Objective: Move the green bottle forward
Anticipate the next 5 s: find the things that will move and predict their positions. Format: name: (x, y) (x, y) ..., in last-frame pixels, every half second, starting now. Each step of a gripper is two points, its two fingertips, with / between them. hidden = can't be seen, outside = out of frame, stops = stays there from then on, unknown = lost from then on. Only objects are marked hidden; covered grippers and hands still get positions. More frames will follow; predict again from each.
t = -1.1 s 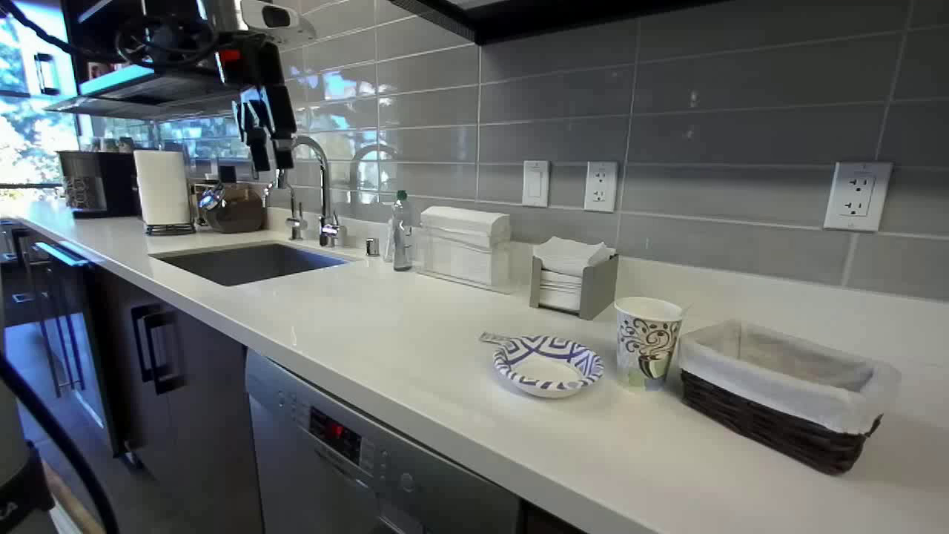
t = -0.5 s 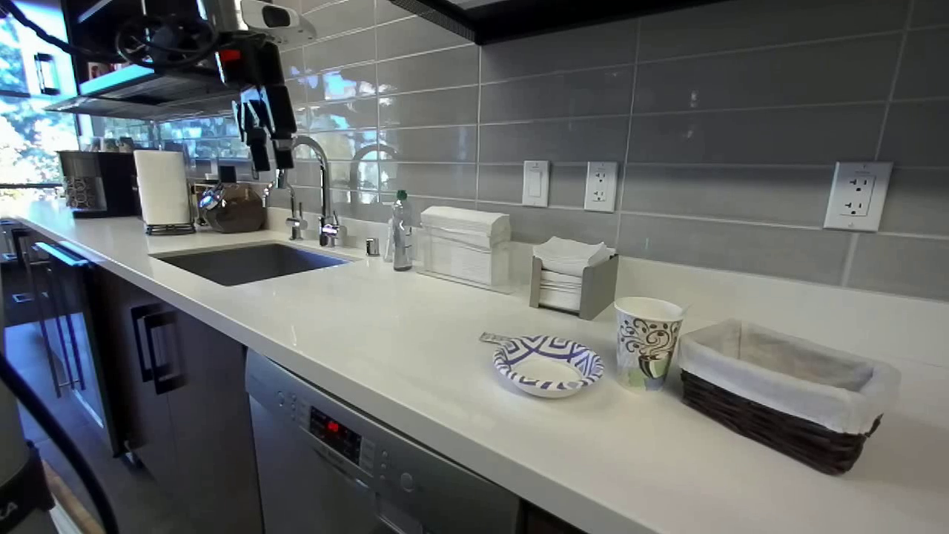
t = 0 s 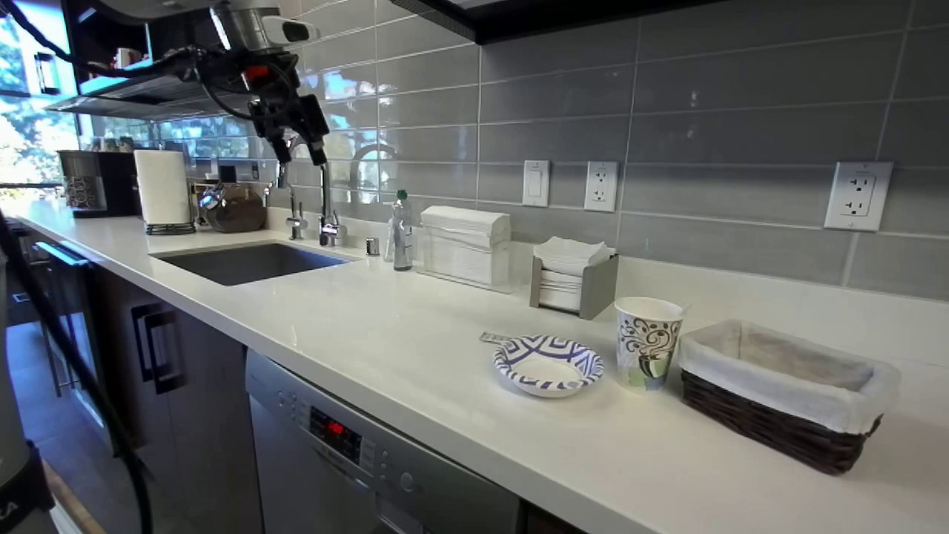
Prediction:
clear bottle with green cap: (402, 233) (402, 233) (402, 233) (402, 233) (402, 233) (402, 233) (402, 233) (394, 231) (376, 225) (357, 218) (352, 218)
gripper: (322, 162)/(289, 161) (353, 168)/(315, 168) (374, 168)/(338, 172) (396, 170)/(364, 175) (402, 180)/(373, 183) (405, 185)/(387, 187) (402, 188)/(390, 189) (397, 188)/(387, 189) (364, 171)/(352, 170) (349, 160)/(335, 159) (358, 160)/(343, 161)

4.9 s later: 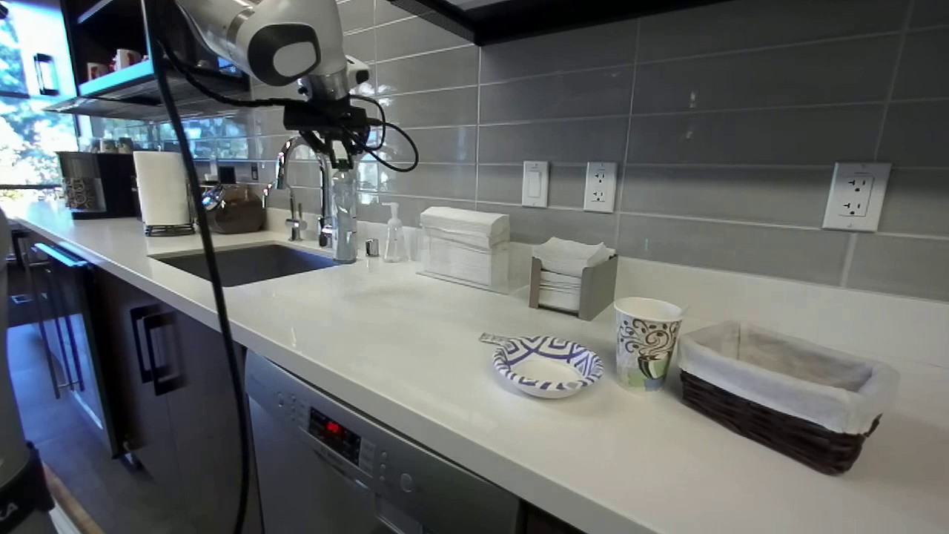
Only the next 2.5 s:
clear bottle with green cap: (344, 214) (373, 230) (399, 246) (396, 254) (391, 260) (386, 265)
gripper: (349, 162)/(335, 162) (378, 166)/(362, 168) (402, 178)/(386, 179) (400, 190)/(384, 190) (394, 197)/(378, 197) (398, 193)/(369, 193)

